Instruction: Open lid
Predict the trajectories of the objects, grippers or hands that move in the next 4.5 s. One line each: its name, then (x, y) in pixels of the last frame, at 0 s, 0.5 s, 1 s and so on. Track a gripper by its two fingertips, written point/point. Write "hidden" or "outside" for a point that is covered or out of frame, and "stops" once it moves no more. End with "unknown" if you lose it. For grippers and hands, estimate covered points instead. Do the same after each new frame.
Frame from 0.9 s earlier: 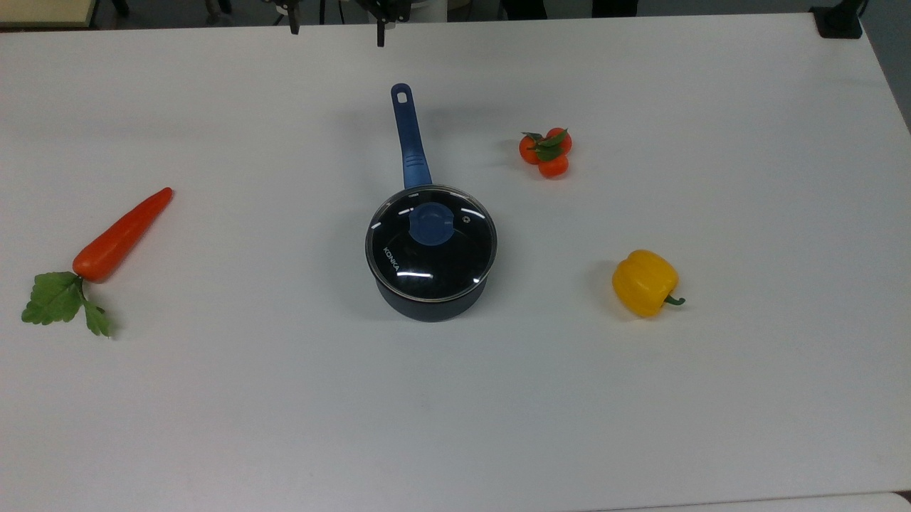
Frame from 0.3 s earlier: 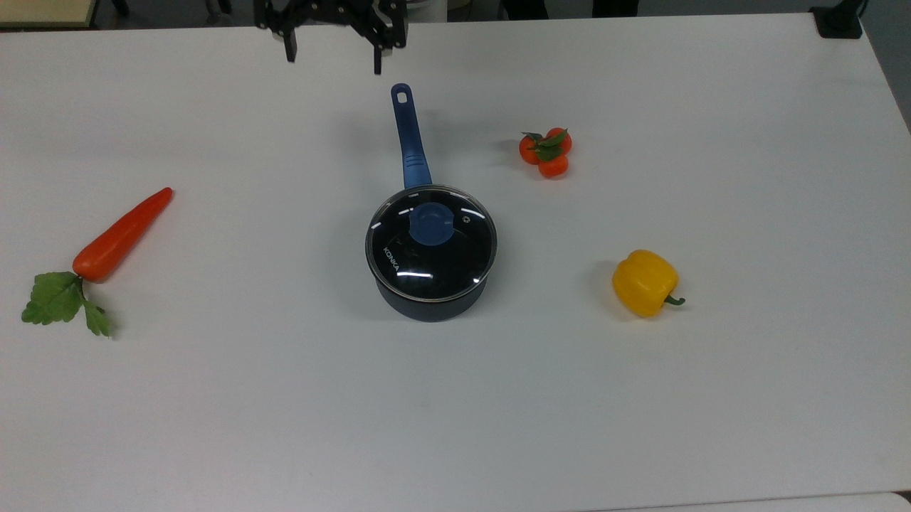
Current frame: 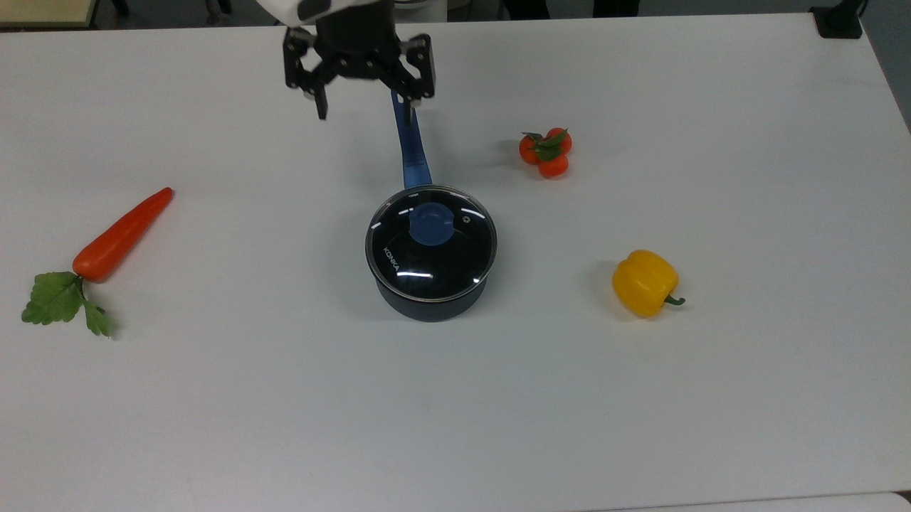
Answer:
glass lid with blue knob: (431, 242) (431, 242) (431, 242) (431, 242) (430, 242) (415, 222) (362, 190) (285, 168) (285, 198) (282, 206)
gripper: (327, 115)/(404, 120) (388, 190)/(461, 186) (395, 224)/(465, 219) (399, 230)/(461, 226) (404, 228)/(455, 225) (405, 212)/(450, 211) (324, 164)/(370, 167) (260, 151)/(301, 153) (262, 187)/(301, 190) (244, 184)/(304, 189)

